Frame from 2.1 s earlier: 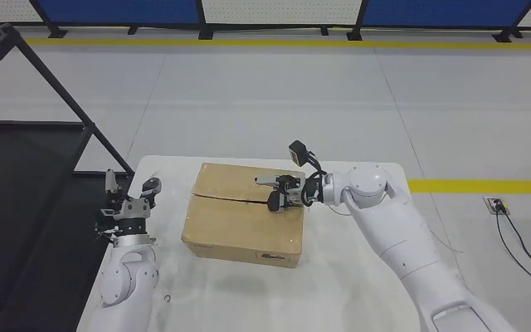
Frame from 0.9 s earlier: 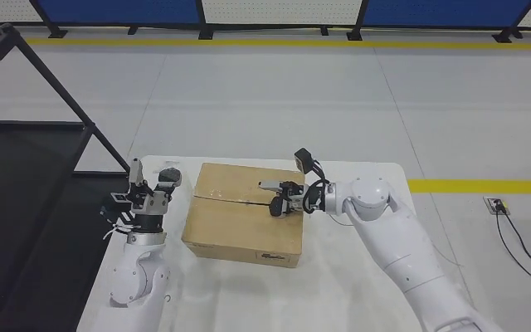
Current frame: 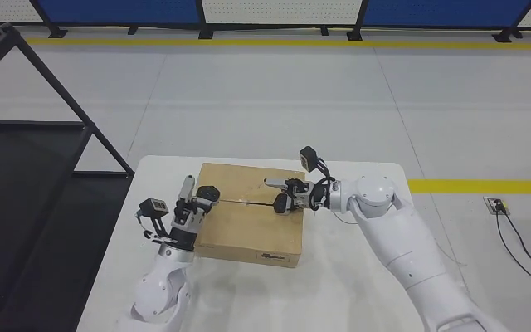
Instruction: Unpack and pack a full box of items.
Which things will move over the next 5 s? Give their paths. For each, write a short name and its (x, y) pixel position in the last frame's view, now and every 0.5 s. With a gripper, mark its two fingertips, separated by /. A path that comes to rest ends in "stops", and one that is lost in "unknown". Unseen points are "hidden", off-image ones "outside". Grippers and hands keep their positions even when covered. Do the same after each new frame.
clear tape strip: (197, 193) (187, 202) (186, 200) (185, 198) (185, 196) (187, 193) (181, 187) (179, 183) (187, 182) (201, 186) (197, 192)
robot's left gripper: (212, 188)/(188, 177) (160, 220)/(125, 194) (177, 226)/(149, 194) (192, 219)/(165, 187) (184, 196)/(146, 173) (186, 194)/(149, 172) (177, 181)/(134, 164) (174, 172)/(126, 157) (189, 171)/(144, 155) (217, 182)/(187, 160) (226, 187)/(202, 165)

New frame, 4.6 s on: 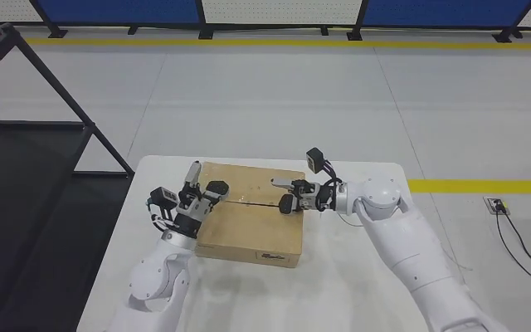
clear tape strip: (204, 188) (196, 193) (191, 198) (189, 196) (189, 196) (192, 198) (192, 198) (192, 198) (192, 198) (184, 198) (178, 200)
robot's left gripper: (222, 184)/(194, 162) (215, 187)/(187, 166) (163, 225)/(129, 195) (187, 219)/(158, 186) (186, 207)/(153, 176) (190, 225)/(162, 192) (157, 193)/(113, 168) (168, 231)/(150, 197) (190, 219)/(166, 184) (183, 197)/(171, 181) (169, 196)/(153, 179)
robot's right gripper: (273, 179)/(282, 206) (274, 180)/(283, 207) (272, 177)/(282, 204) (269, 175)/(280, 203) (267, 176)/(278, 203) (267, 175)/(279, 202) (267, 174)/(279, 201) stops

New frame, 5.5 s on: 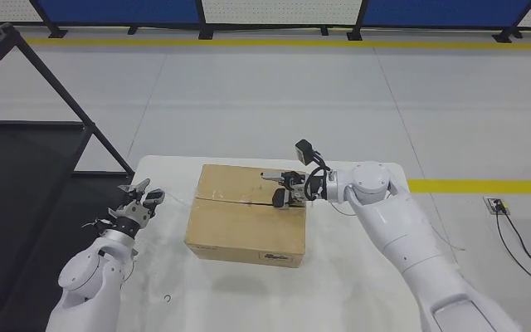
clear tape strip: (174, 198) (172, 188) (180, 183) (192, 192) (191, 196) (190, 201) (190, 201) (190, 201) (182, 193) (186, 188) (193, 185)
robot's left gripper: (160, 191)/(145, 177) (158, 184)/(140, 170) (197, 181)/(187, 165) (203, 183)/(194, 168) (150, 177)/(126, 162) (150, 224)/(124, 195) (185, 225)/(157, 190) (196, 213)/(164, 182) (180, 192)/(139, 170) (179, 178)/(138, 156) (188, 173)/(144, 150)

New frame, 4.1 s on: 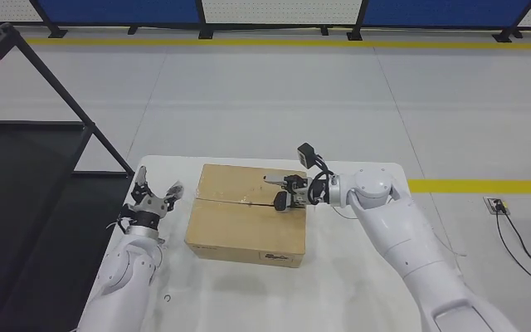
clear tape strip: (181, 191) (187, 188) (194, 185) (201, 182) (208, 187) (212, 190) (206, 190) (200, 191) stops
robot's left gripper: (180, 189)/(139, 167) (179, 177)/(137, 155) (191, 174)/(149, 150) (210, 176)/(176, 149) (229, 182)/(202, 153) (229, 182)/(202, 153) (226, 178)/(191, 150) (151, 196)/(99, 171) (178, 193)/(136, 161) (176, 212)/(153, 178) (193, 204)/(176, 172)

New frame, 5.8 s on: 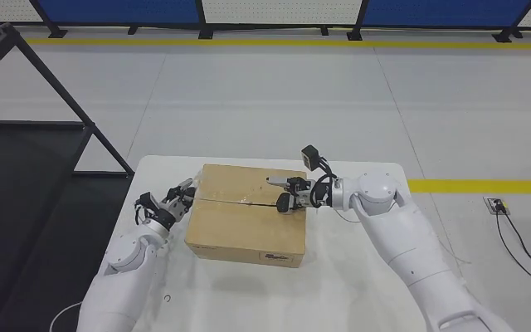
clear tape strip: (198, 189) (197, 188) (203, 178) (221, 184) (232, 189) (238, 192) stops
robot's left gripper: (197, 190)/(190, 176) (191, 179)/(191, 179) (197, 166)/(197, 166) (230, 172)/(229, 172) (258, 180)/(258, 180) (261, 189)/(266, 177) (262, 195)/(270, 173) (189, 170)/(158, 142) (186, 192)/(158, 160) (200, 192)/(179, 160) (203, 192)/(184, 160)
robot's right gripper: (268, 178)/(279, 205) (269, 177)/(280, 204) (273, 173)/(281, 199) (275, 172)/(283, 199) (281, 175)/(287, 201) (283, 177)/(288, 203) (287, 175)/(292, 202) (272, 169)/(279, 194) (238, 170)/(255, 194) (226, 176)/(247, 199) (226, 195)/(227, 195)

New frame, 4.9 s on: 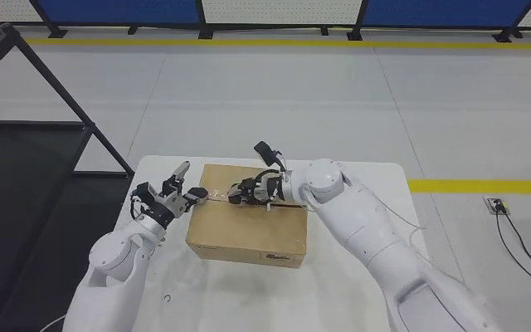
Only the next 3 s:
robot's left gripper: (203, 192)/(184, 161) (184, 187)/(151, 157) (151, 194)/(106, 168) (154, 192)/(109, 165) (158, 189)/(115, 161) (166, 185)/(126, 156) (152, 176)/(107, 149)
robot's right gripper: (226, 192)/(228, 194) (219, 197)/(219, 197) (226, 197)/(226, 197) (242, 191)/(243, 191) (254, 189)/(254, 189) (266, 179)/(267, 180) (326, 150)/(325, 166)

